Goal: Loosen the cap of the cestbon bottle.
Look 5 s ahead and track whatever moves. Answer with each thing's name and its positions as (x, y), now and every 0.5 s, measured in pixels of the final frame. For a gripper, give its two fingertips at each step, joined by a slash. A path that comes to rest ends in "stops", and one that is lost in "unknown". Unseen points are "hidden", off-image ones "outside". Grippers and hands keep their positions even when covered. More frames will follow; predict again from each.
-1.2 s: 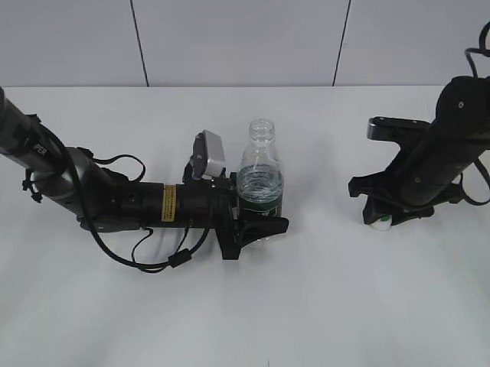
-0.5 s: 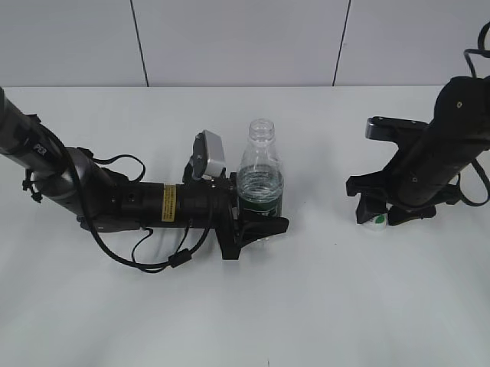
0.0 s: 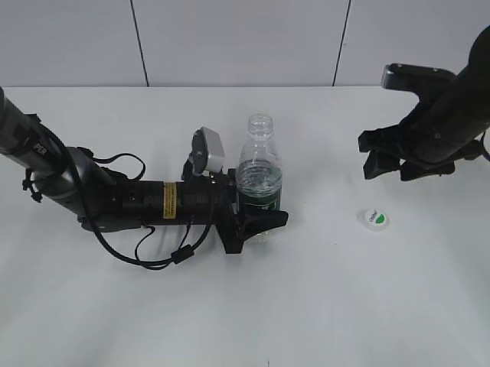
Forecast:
robot's left gripper: (277, 196)/(285, 216) (276, 192)/(285, 211) (275, 190)/(286, 211) (282, 153)/(294, 174) (278, 112)/(294, 128) (218, 42)/(246, 47) (124, 25)/(159, 26) (97, 22)/(135, 20) (91, 9)/(129, 3) (92, 9)/(130, 3) (85, 11)/(124, 6)
robot's right gripper: (368, 176)/(399, 175) (378, 135)/(411, 135) (379, 135)/(412, 134) (382, 132)/(415, 131) (391, 117)/(426, 116) (411, 113)/(447, 108) (484, 147)/outside outside outside stops

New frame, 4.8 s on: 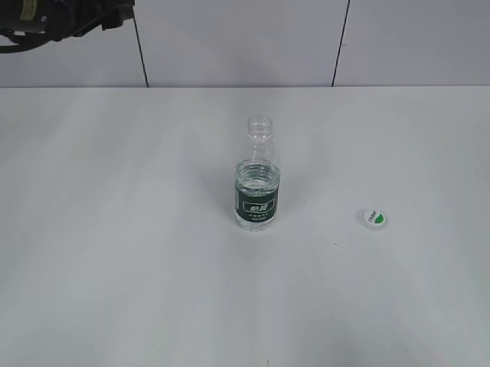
robot's left gripper: (88, 11)/(126, 5) (85, 10)/(124, 6) (85, 10)/(124, 6) (75, 47)/(115, 49) outside/(37, 110) outside outside outside stops

